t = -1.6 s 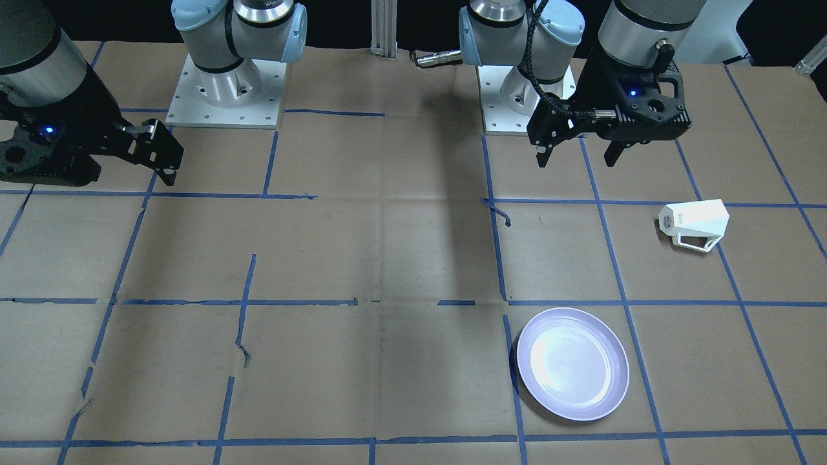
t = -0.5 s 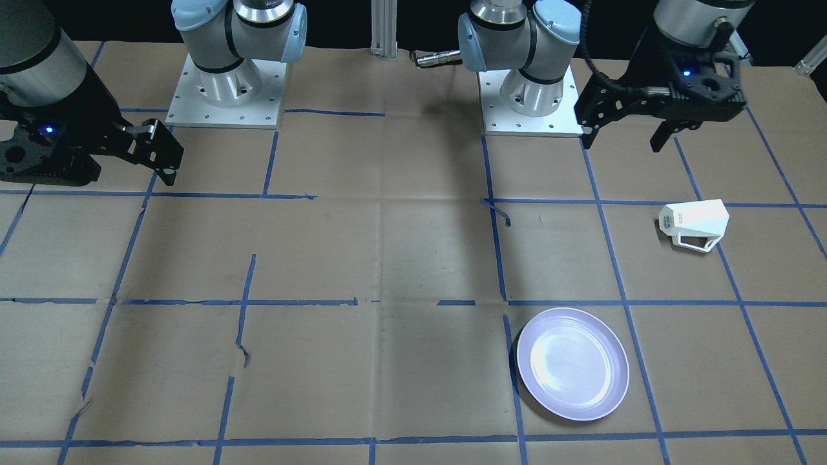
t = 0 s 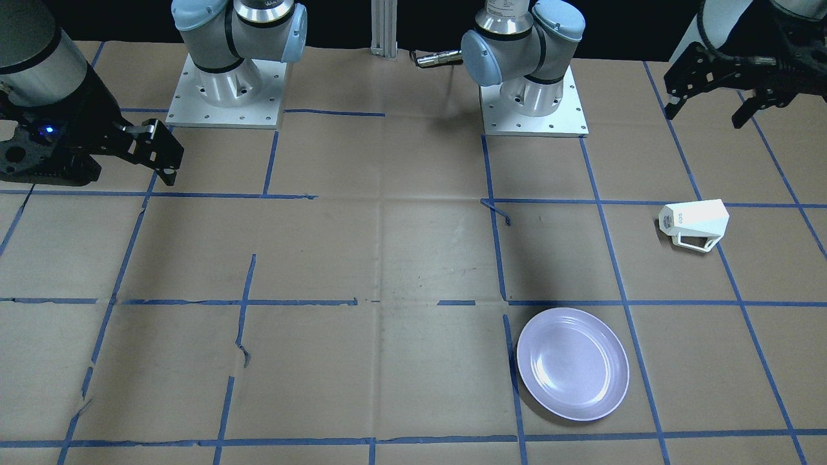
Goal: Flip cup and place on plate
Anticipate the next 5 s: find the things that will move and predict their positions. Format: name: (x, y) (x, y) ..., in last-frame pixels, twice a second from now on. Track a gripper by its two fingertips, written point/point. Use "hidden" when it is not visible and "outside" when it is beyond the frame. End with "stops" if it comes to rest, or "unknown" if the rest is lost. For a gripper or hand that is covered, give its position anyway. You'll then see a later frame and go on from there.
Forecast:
white faceted cup with handle: (694, 222) (694, 222) (694, 222) (694, 222) (694, 222) (694, 222) (695, 222) (698, 223) (701, 223) (705, 226) (711, 231)
robot's left gripper: (733, 124)/(671, 117) (794, 108)/(739, 97) (816, 109)/(766, 92) (818, 134)/(778, 118) (786, 182)/(759, 165) (757, 210)/(738, 192) (735, 222)/(722, 202) (716, 223)/(709, 203) (707, 218)/(705, 210) (717, 208)/(716, 205) (720, 210)/(718, 207)

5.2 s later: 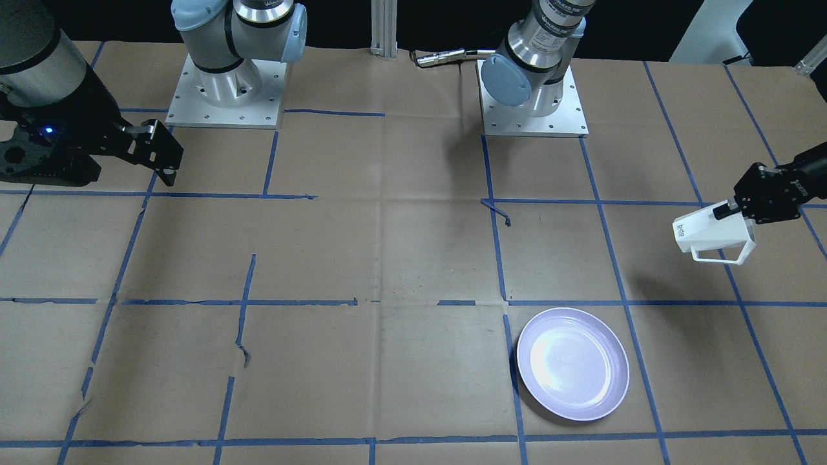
white faceted cup with handle: (713, 232) (685, 269) (642, 311) (604, 343) (590, 350) (583, 342) stops
robot's left gripper: (716, 220)/(713, 217) (683, 254)/(680, 252) (630, 298)/(625, 296) (585, 328)/(579, 327) (573, 337)/(568, 336) (570, 337)/(561, 335) (594, 332)/(546, 320) (597, 276)/(540, 267) (599, 198)/(538, 193) (601, 173)/(538, 170) (607, 166)/(543, 163)

